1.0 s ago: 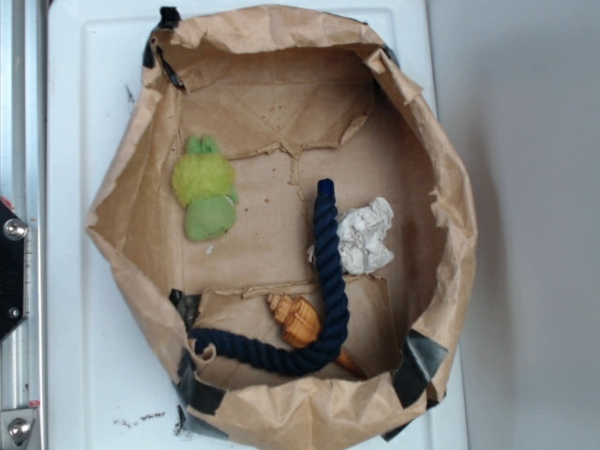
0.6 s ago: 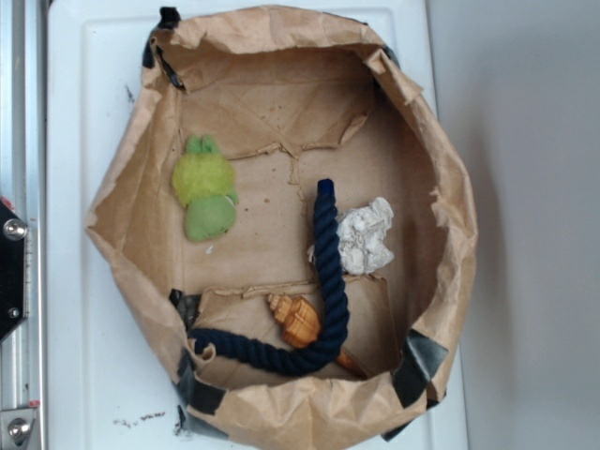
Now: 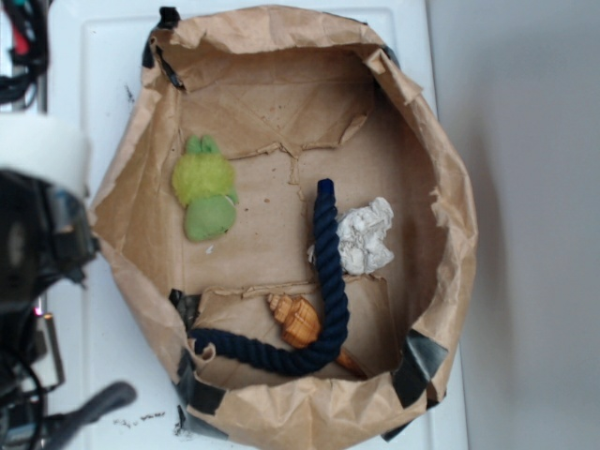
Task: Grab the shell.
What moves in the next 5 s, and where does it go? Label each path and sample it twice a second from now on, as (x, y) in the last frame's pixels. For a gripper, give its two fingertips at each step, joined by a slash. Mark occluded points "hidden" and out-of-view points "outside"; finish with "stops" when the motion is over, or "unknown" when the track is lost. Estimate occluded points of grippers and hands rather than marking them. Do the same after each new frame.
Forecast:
orange spiral shell: (305, 326) (305, 326) (305, 326) (305, 326) (305, 326) (305, 326) (307, 327) (306, 329) (309, 331) (314, 342) (319, 353)
dark blue rope: (298, 306) (298, 306) (298, 306) (298, 306) (298, 306) (298, 306) (300, 307) (300, 308) (303, 313) (309, 325) (315, 337)
crumpled white paper: (359, 238) (359, 238) (359, 238) (359, 238) (359, 238) (359, 238) (359, 238) (359, 238) (361, 241) (366, 248) (370, 254)
black robot gripper: (61, 230)/(61, 272) (145, 183)/(140, 233) (172, 169)/(166, 233) (173, 169)/(167, 233) (195, 159)/(189, 230) (286, 195)/(278, 300) (303, 211)/(292, 326) (297, 225)/(284, 337) (299, 246)/(281, 350) (304, 273)/(286, 360) (309, 300)/(291, 371)

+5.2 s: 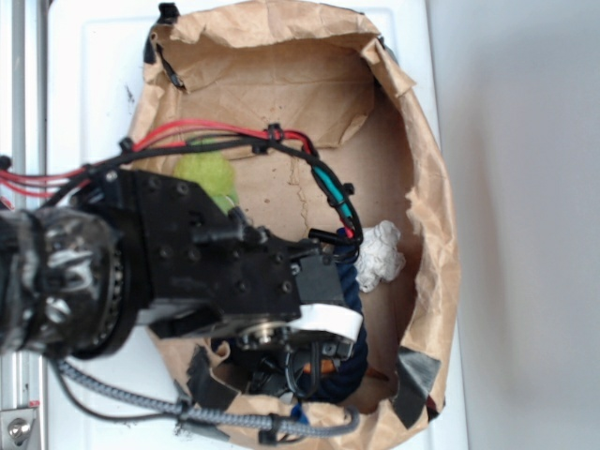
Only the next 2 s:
orange spiral shell: (321, 357) hidden hidden hidden (255, 249)
dark blue rope: (317, 341) (333, 348) (350, 355) (350, 343) (340, 318)
crumpled white paper: (372, 257) (384, 269) (396, 282) (383, 252) (352, 195)
black robot gripper: (311, 311)/(293, 375) (329, 322)/(315, 377) (347, 333)/(336, 379) (313, 297)/(307, 340) (244, 231)/(244, 274)

